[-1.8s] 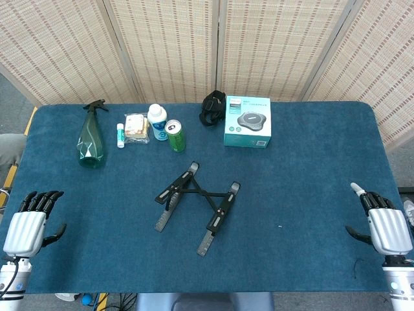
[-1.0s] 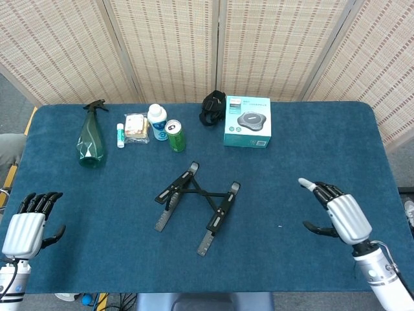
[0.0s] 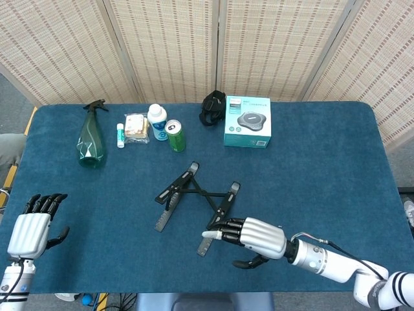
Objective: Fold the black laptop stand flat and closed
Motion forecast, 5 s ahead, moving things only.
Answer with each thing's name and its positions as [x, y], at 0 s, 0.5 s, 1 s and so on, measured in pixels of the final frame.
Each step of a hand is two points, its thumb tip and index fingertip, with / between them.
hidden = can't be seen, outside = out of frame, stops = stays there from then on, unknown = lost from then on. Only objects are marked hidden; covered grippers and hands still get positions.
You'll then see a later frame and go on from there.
black folding laptop stand: [198, 204] [198, 204] [198, 204] [198, 204] [198, 203] [199, 200] [202, 194] [204, 190] stops
right robot hand: [233, 263]/[202, 235] [224, 274]/[190, 249] [216, 285]/[179, 263] [211, 283]/[174, 263] [203, 268]/[170, 244] [199, 242]/[169, 211] [208, 218]/[184, 183] [215, 209]/[193, 174] [226, 227]/[202, 194] [229, 225]/[207, 194] [232, 222]/[210, 190]

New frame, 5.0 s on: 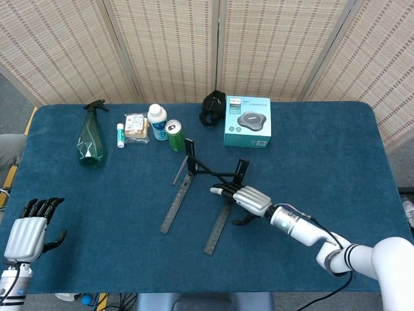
right robot hand: [232, 222]/[210, 190] [231, 223]/[209, 190] [204, 220]/[178, 185] [179, 210]/[154, 176] [176, 210]/[153, 178] [180, 200]/[162, 168] [180, 198]/[164, 166] [184, 211]/[156, 175] [235, 200]/[217, 148] [247, 193]/[238, 140] [246, 204]/[235, 153]

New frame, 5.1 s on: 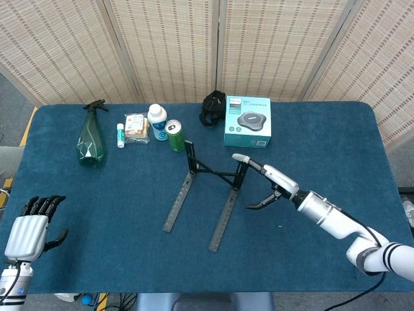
black folding laptop stand: [207, 190] [202, 203] [202, 204] [202, 205] [202, 205] [202, 205] [202, 205] [192, 202] [186, 201] stops
left robot hand: [67, 229]/[66, 197] [67, 222]/[66, 189] [98, 203]/[104, 173] [132, 190]/[145, 160] [143, 184]/[156, 153] [139, 185]/[150, 154] [134, 188]/[145, 157] [133, 191]/[144, 159] [137, 195]/[148, 163] [144, 203]/[153, 167] [148, 207]/[157, 170]
right robot hand: [246, 207]/[233, 156] [255, 240]/[230, 187] [259, 228]/[232, 182] [255, 222]/[225, 185] [249, 213]/[216, 184] [239, 206]/[209, 182] [233, 203]/[204, 181] [221, 197]/[192, 174] [215, 196]/[186, 173] stops

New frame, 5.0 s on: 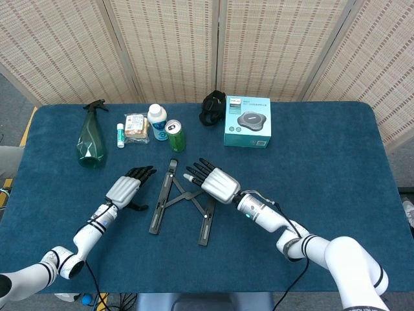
left robot hand: [148, 207]/[157, 170] [153, 209]/[160, 172] [154, 210]/[162, 173] [155, 212]/[164, 174] [158, 214]/[168, 174] [163, 216]/[169, 177] [147, 206]/[152, 168] [127, 196]/[129, 158] [122, 196]/[121, 157] [120, 196]/[118, 157] [119, 196]/[117, 157]
right robot hand: [216, 199]/[184, 176] [217, 200]/[188, 177] [215, 202]/[184, 179] [210, 203]/[178, 179] [203, 204]/[170, 178] [197, 205]/[163, 179] [199, 208]/[164, 185] [204, 220]/[163, 203] [202, 221]/[162, 210] [199, 220]/[159, 212] [193, 218]/[156, 211]

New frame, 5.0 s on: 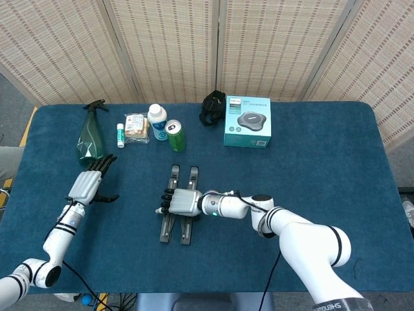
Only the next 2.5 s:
left robot hand: [119, 196]/[117, 157] [120, 196]/[118, 157] [122, 196]/[120, 157] [110, 194]/[108, 154] [91, 198]/[87, 158] [74, 207]/[65, 166]
right robot hand: [193, 218]/[156, 211] [189, 217]/[158, 211] [188, 217]/[153, 209] [221, 203]/[189, 181] [268, 197]/[248, 162] [310, 201]/[303, 158]

